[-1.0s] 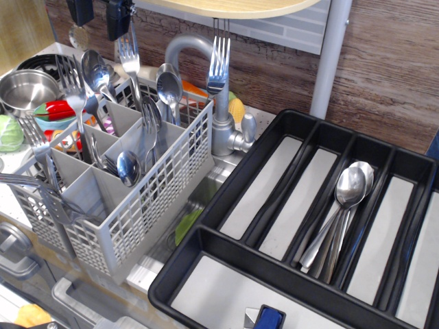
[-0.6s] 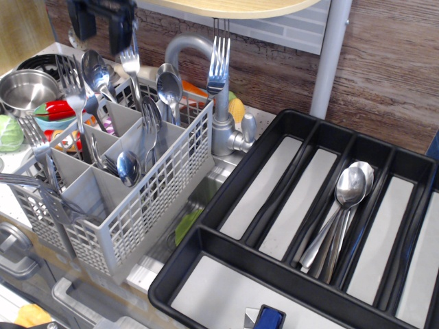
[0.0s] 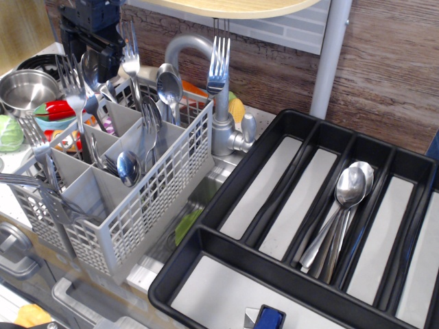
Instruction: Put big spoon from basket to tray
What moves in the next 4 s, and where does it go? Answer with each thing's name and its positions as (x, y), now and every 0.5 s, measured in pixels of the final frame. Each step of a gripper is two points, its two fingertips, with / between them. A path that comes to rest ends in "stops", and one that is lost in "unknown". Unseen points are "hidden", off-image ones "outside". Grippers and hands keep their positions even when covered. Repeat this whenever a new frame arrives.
big silver spoon: (114, 100) (118, 102) (117, 101) (132, 52) (188, 37) (219, 81) (250, 124) (289, 143) (283, 175)
black robot gripper: (74, 65)/(105, 81) (79, 69)/(96, 77) (83, 70)/(93, 75) outside outside outside (204, 80)/(216, 84) (237, 104)/(249, 107) (239, 143)/(252, 147)

